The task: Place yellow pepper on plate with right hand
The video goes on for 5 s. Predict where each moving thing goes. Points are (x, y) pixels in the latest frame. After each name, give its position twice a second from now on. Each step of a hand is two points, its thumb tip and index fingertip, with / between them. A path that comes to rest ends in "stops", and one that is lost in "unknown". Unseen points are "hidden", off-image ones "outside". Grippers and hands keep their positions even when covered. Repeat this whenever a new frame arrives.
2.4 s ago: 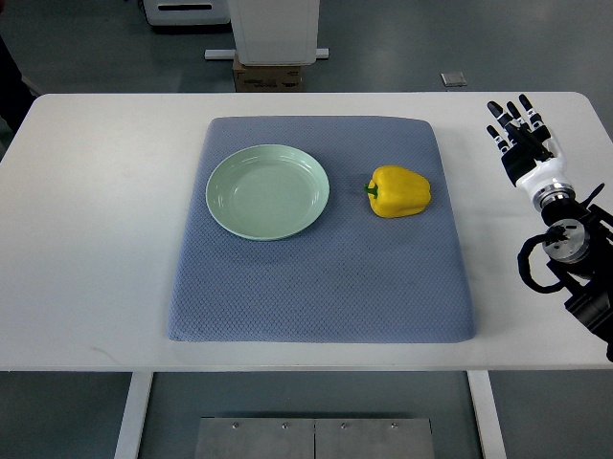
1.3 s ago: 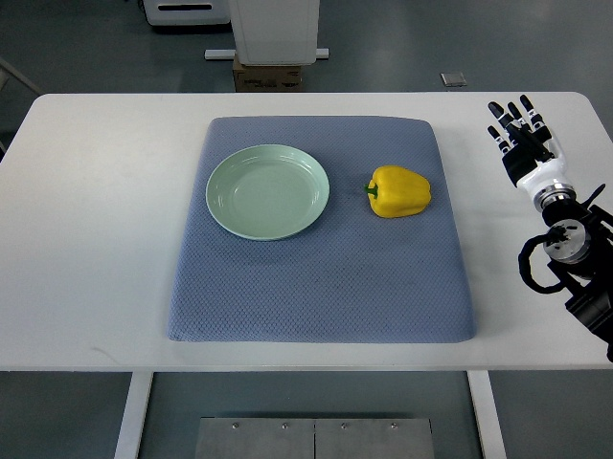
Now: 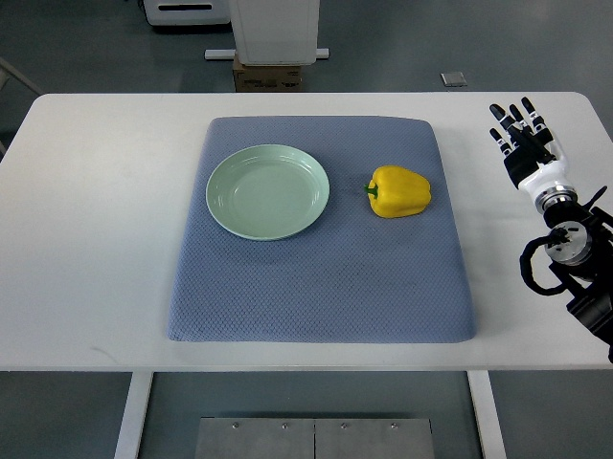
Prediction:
right robot hand: (492, 106)/(524, 99) (493, 105)/(525, 97) (493, 102)/(526, 95) (474, 123)/(503, 96) (444, 156)/(468, 99) (420, 183)/(438, 106) (412, 197)/(422, 122) (404, 210)/(405, 139) (396, 218)/(390, 149) (392, 217)/(383, 156) (390, 213)/(382, 163)

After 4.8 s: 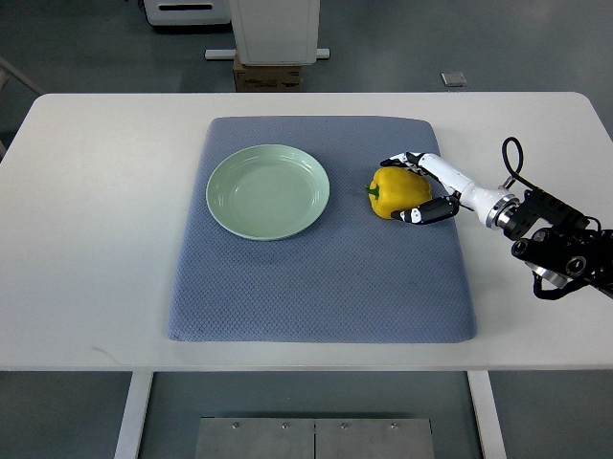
yellow bell pepper: (399, 192) (399, 190) (387, 170) (374, 150) (355, 148) (331, 158) (308, 168) (308, 176) stops
right robot hand: (392, 215)/(381, 164) (390, 211)/(383, 161) (377, 191)/(370, 140) (364, 172)/(357, 119) (345, 171)/(338, 117) (321, 181)/(315, 127) (299, 190)/(292, 136) (301, 193)/(297, 117) (303, 191)/(307, 107) (322, 175)/(346, 98) (372, 150)/(414, 94)

